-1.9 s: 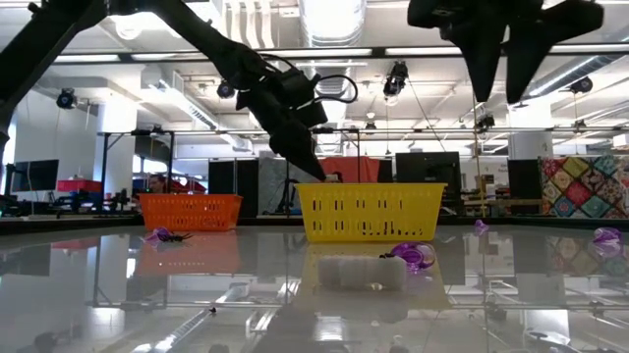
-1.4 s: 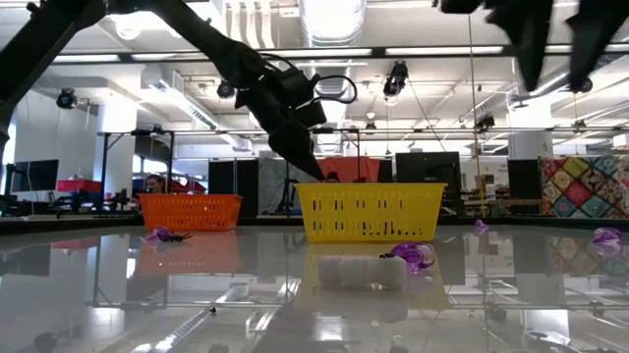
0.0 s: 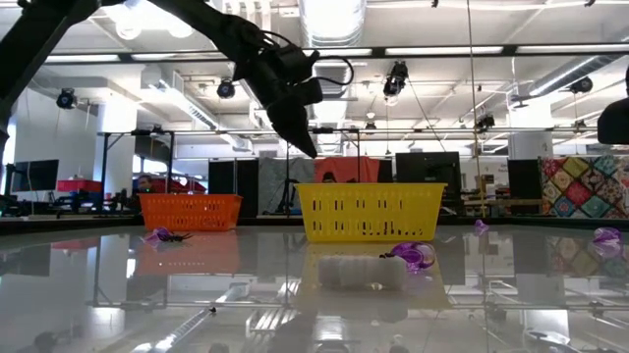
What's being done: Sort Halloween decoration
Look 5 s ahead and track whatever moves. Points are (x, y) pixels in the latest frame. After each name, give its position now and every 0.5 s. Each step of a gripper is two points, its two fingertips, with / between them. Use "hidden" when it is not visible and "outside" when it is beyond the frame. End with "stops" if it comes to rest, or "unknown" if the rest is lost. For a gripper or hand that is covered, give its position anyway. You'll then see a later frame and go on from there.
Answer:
robot's left gripper: (314, 154)/(314, 153) (312, 156)/(312, 154) (312, 156)/(312, 154) (311, 156)/(311, 155) (297, 162)/(297, 160) (277, 170)/(275, 169) (271, 165)/(270, 164) (270, 163)/(268, 162) (248, 146)/(245, 144) (209, 116)/(206, 108) (181, 149)/(177, 142)
robot's right gripper: outside outside outside outside (559, 175)/(560, 175) (425, 162)/(425, 162) (405, 174)/(405, 174) (393, 170)/(397, 173) (385, 153)/(400, 165) (404, 152)/(418, 162) (429, 155)/(442, 166)

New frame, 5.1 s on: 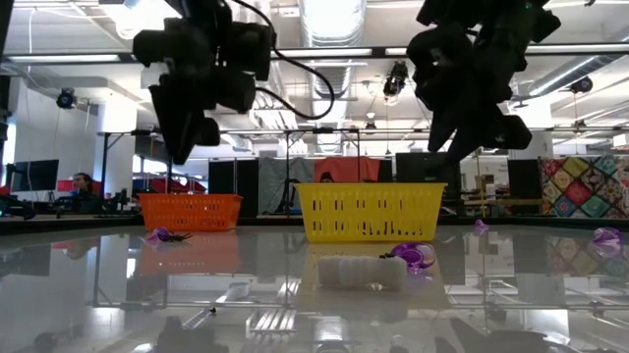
purple plastic ring: (157, 235) (157, 235) (157, 235) (157, 235) (153, 235) (166, 217) (184, 193) (194, 190) (203, 193) hidden hidden
robot's left gripper: (178, 161)/(173, 153) (180, 200)/(176, 196) (177, 216)/(173, 212) (165, 229)/(162, 225) (160, 243)/(156, 240) (154, 239)/(154, 239) (178, 202)/(178, 202) (208, 183)/(208, 183) (206, 191)/(206, 191) (207, 194)/(208, 193) (208, 187)/(208, 185)
robot's right gripper: (433, 152)/(446, 165) (434, 137)/(446, 151) (437, 116)/(448, 132) (437, 116)/(448, 132) (437, 116)/(448, 132) (437, 116)/(447, 132) (437, 116)/(447, 132) (441, 118)/(451, 134) (451, 127)/(463, 141) (463, 155)/(480, 162) (449, 159)/(465, 164)

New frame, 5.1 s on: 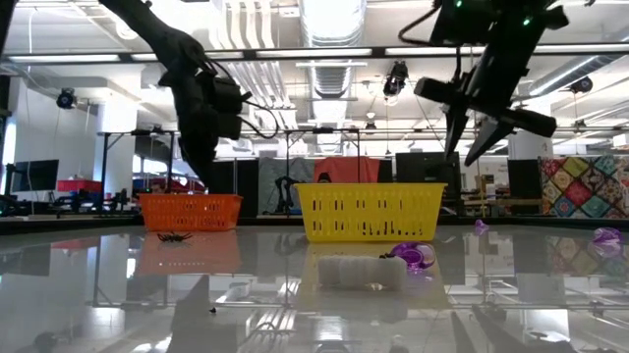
robot's left gripper: (208, 186)/(208, 183) (203, 159)/(203, 157) (198, 131)/(198, 128) (196, 131)/(197, 128) (195, 131)/(195, 128) stops
robot's right gripper: (449, 160)/(465, 165) (453, 165)/(469, 171) (515, 143)/(539, 153) outside outside outside (620, 177)/(622, 177) (417, 146)/(418, 146) (380, 137)/(385, 141) (363, 153)/(366, 156) (348, 162)/(354, 166)

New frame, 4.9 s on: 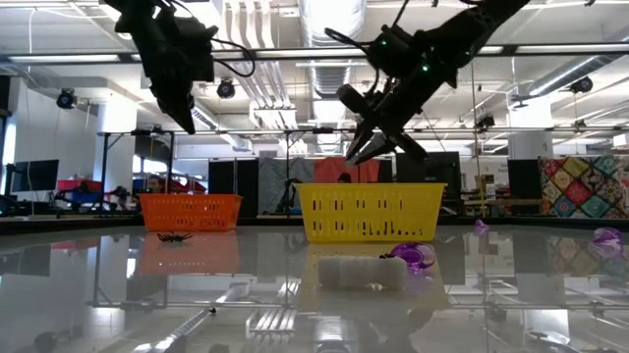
purple plastic ring: (481, 227) (481, 227) (481, 227) (481, 227) (482, 227) (484, 227) (459, 212) (394, 175) (326, 146) (272, 144) (228, 157)
robot's left gripper: (191, 132)/(191, 129) (191, 133)/(191, 129) (190, 135)/(189, 132) (189, 139)/(188, 136) (191, 138)/(190, 135) (191, 138)/(191, 135) (187, 139)/(186, 136) (185, 139)/(184, 136) stops
robot's right gripper: (347, 161)/(352, 164) (373, 168)/(386, 169) (448, 194)/(461, 192) (476, 213)/(490, 211) (478, 224)/(492, 223) (486, 229)/(489, 229) (474, 214)/(474, 214) (408, 182)/(409, 182) (321, 135)/(321, 135) (266, 132)/(266, 132) (228, 150)/(228, 150)

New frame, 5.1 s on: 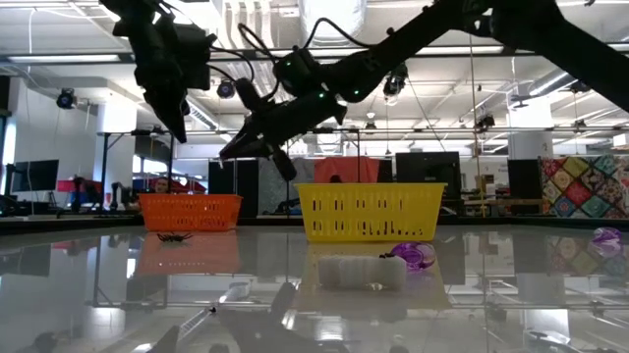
robot's left gripper: (183, 141)/(182, 139) (183, 141)/(181, 139) (183, 141)/(182, 139) (169, 141)/(168, 137) (135, 159)/(134, 154) (128, 156)/(125, 151) (150, 143)/(146, 136) (145, 168)/(141, 161) (158, 169)/(154, 162) (159, 206)/(153, 200) (170, 241)/(165, 238)
robot's right gripper: (221, 154)/(221, 155) (218, 160)/(219, 160) (217, 159)/(220, 163) (260, 163)/(266, 168) (369, 160)/(373, 161) (407, 152)/(411, 153) (461, 148)/(464, 149) (476, 128)/(479, 128) (576, 172)/(581, 168) (586, 170)/(592, 166) (586, 170)/(592, 165)

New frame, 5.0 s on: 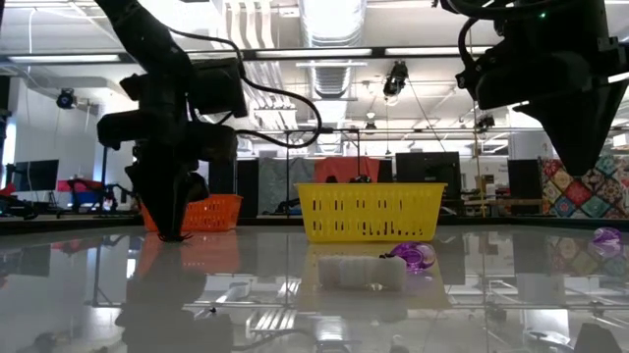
black toy spider: (174, 237) (179, 237) (224, 211) (270, 186) (316, 160) (329, 170) (342, 202) (353, 230) stops
robot's left gripper: (170, 241)/(165, 238) (168, 256)/(166, 255) (173, 238)/(173, 238) (225, 180)/(225, 180) (311, 157)/(311, 157) (329, 166)/(329, 166) (319, 168)/(317, 162) (302, 129)/(299, 122) (277, 96)/(273, 88) (266, 95)/(261, 86) (264, 95)/(259, 87)
robot's right gripper: (586, 170)/(592, 165) (584, 170)/(590, 165) (580, 169)/(586, 165) (574, 169)/(579, 165) (580, 168)/(585, 164) (601, 157)/(607, 152) (593, 151)/(602, 146) outside (605, 215)/(616, 214) (599, 225)/(609, 224) (616, 242)/(624, 241)

